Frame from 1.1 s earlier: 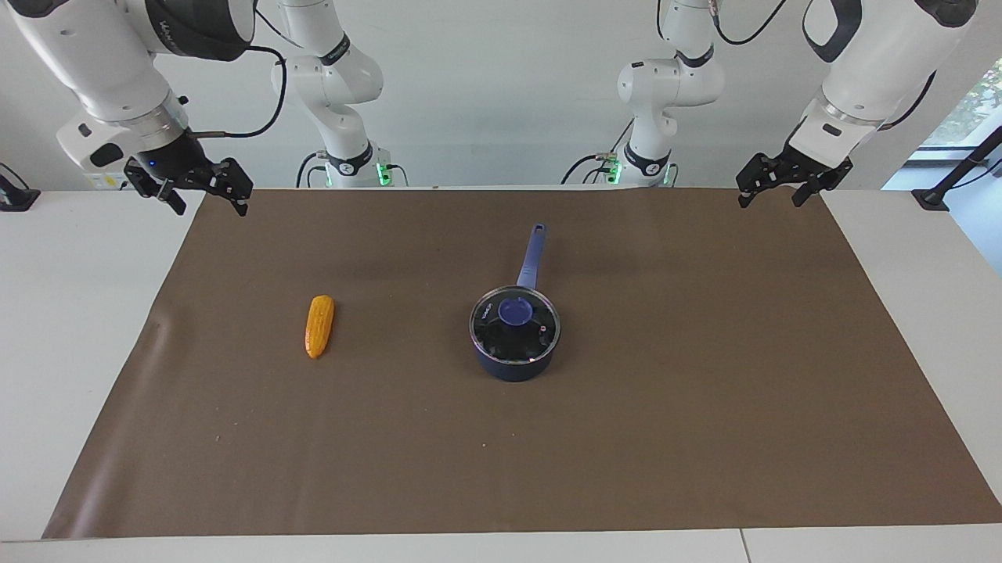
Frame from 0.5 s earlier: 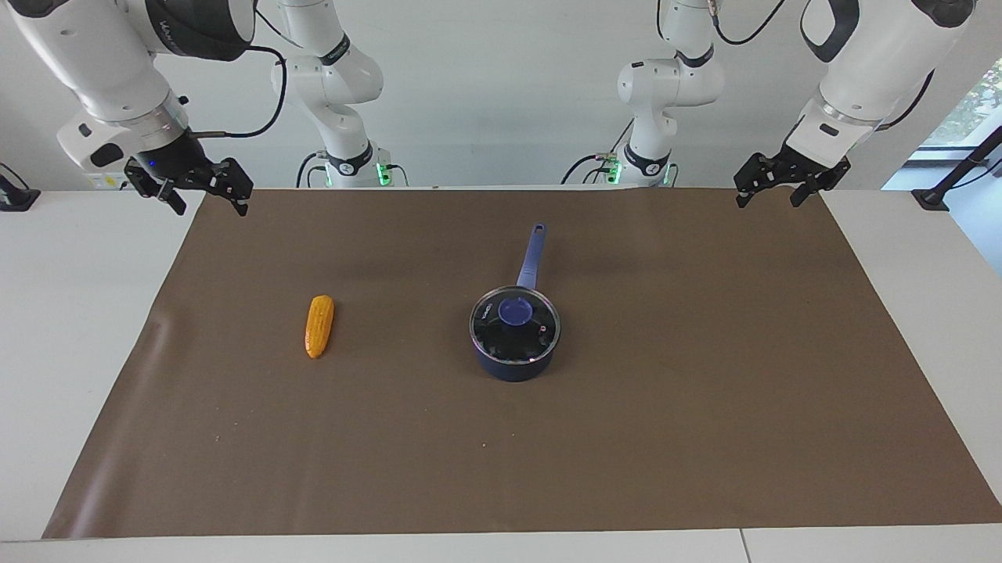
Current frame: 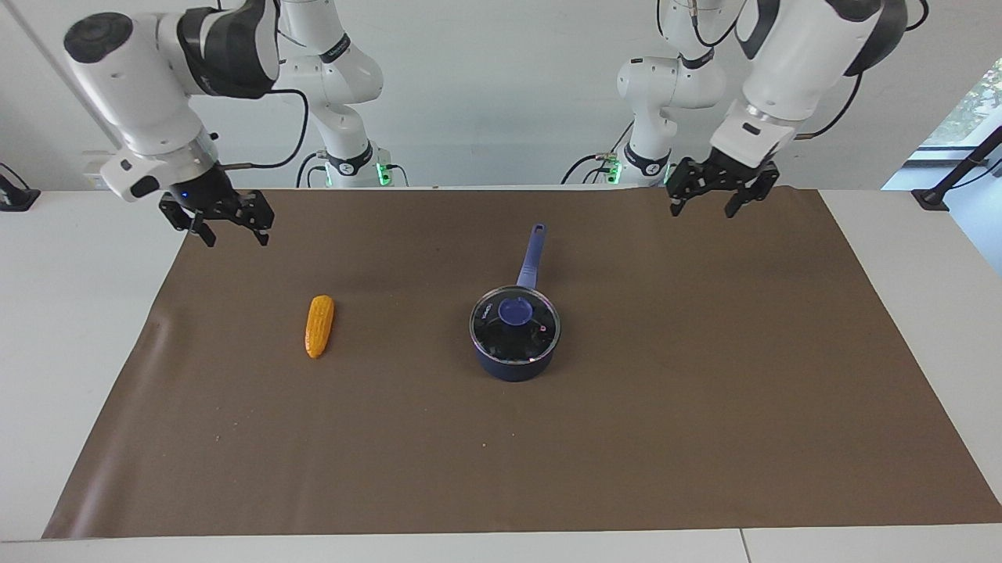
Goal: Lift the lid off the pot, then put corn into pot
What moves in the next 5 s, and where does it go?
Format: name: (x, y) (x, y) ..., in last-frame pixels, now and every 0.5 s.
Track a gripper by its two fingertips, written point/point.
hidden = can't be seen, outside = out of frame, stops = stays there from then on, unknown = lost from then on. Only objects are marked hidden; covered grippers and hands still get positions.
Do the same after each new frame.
yellow corn cob: (319, 325) (319, 325) (319, 325) (319, 325) (319, 326) (319, 327) (327, 330) (339, 330) (358, 327) (465, 318) (508, 327)
glass lid with blue knob: (515, 324) (515, 324) (515, 324) (515, 324) (515, 324) (515, 324) (515, 323) (514, 319) (559, 292) (714, 292) (760, 311)
robot's left gripper: (681, 212)/(731, 213) (522, 290)/(571, 288) (500, 310)/(548, 309) (496, 315)/(543, 314) (492, 313)/(539, 313) (494, 314)/(537, 313) (498, 316)/(531, 316) (497, 309)/(530, 309) (584, 269)/(620, 266) (755, 286)/(788, 287) (754, 311)/(784, 312)
robot's right gripper: (212, 241)/(262, 241) (285, 300)/(326, 298) (294, 309)/(329, 307) (299, 311)/(333, 310) (306, 312)/(332, 311) (312, 312)/(331, 311) (318, 313)/(338, 311) (331, 313)/(351, 311) (369, 303)/(391, 302) (469, 295)/(490, 294) (500, 315)/(519, 315)

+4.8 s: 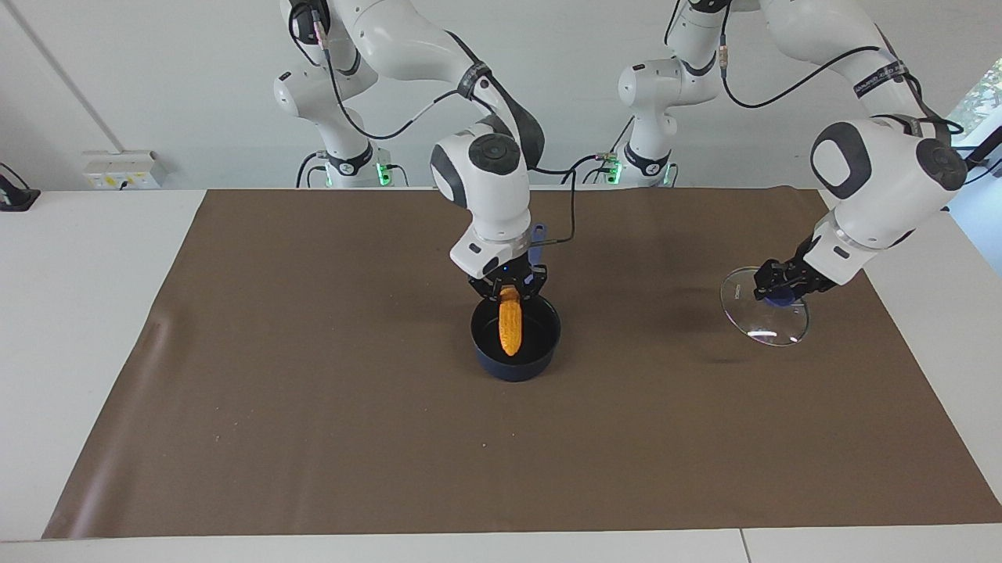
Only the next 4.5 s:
yellow corn cob: (510, 321) (506, 334) stops
glass lid with blue knob: (766, 305) (753, 317) (745, 325) stops
robot's left gripper: (760, 297)/(790, 298) (743, 315)/(771, 316) (735, 319)/(763, 320) (734, 318)/(771, 319) (754, 298)/(798, 299) (758, 247)/(810, 246) (750, 204)/(801, 203) stops
robot's right gripper: (499, 307)/(518, 306) (487, 312)/(523, 312) (362, 288)/(416, 288) (204, 205)/(263, 203) (200, 207)/(258, 207) (189, 205)/(247, 206) (184, 205)/(242, 206) stops

